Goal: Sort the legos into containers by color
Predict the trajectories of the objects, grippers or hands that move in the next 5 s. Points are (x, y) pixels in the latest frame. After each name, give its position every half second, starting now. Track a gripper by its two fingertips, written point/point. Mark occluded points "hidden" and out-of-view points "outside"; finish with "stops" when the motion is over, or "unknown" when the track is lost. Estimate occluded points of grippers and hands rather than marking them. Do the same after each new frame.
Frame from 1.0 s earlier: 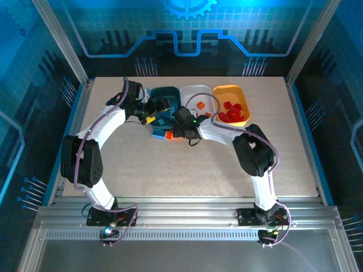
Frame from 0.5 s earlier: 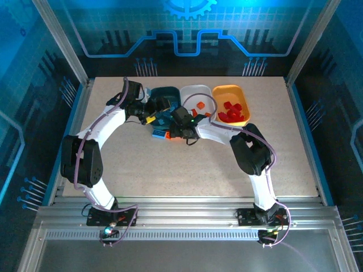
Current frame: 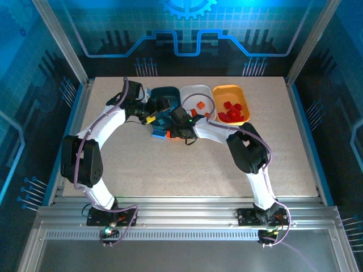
long orange lego brick: (177, 136) (182, 139) (187, 133) (192, 123) (196, 113) (198, 111) (201, 109) stops
robot's left gripper: (155, 117)/(169, 108) (155, 117)/(169, 108) (156, 117)/(169, 107) (159, 118)/(172, 108) (158, 118)/(172, 108) (153, 116)/(166, 106) (147, 113)/(160, 102) stops
robot's right gripper: (175, 133)/(189, 133) (179, 135)/(190, 135) (180, 134)/(192, 133) (195, 107)/(208, 107) (183, 110)/(199, 109) (161, 139)/(176, 139) (165, 134)/(178, 134) (172, 137)/(184, 137) (172, 136)/(185, 135) (171, 134)/(183, 133) (173, 134)/(182, 133)

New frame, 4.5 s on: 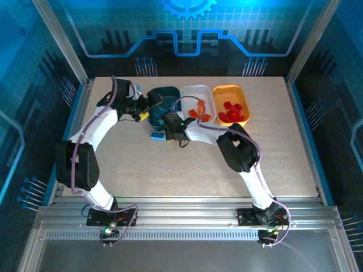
blue lego brick: (158, 136) (158, 136) (158, 136) (158, 136) hidden hidden hidden hidden hidden (162, 115) (160, 120)
robot's left gripper: (148, 113)/(161, 102) (149, 114)/(161, 102) (150, 114)/(162, 102) (154, 123)/(172, 118) (147, 139)/(165, 137) (148, 137)/(166, 138) (150, 136)/(163, 138) (151, 137)/(163, 138) (157, 107)/(169, 107) (154, 110)/(172, 109) (141, 99)/(162, 98)
robot's right gripper: (171, 134)/(183, 133) (173, 134)/(182, 133) (179, 125)/(188, 125) (197, 105)/(211, 106) (200, 114)/(215, 115) (200, 117)/(215, 119) (200, 118)/(214, 119) (200, 118)/(214, 120) (206, 122)/(220, 124) (210, 121)/(225, 122) (214, 114)/(236, 113)

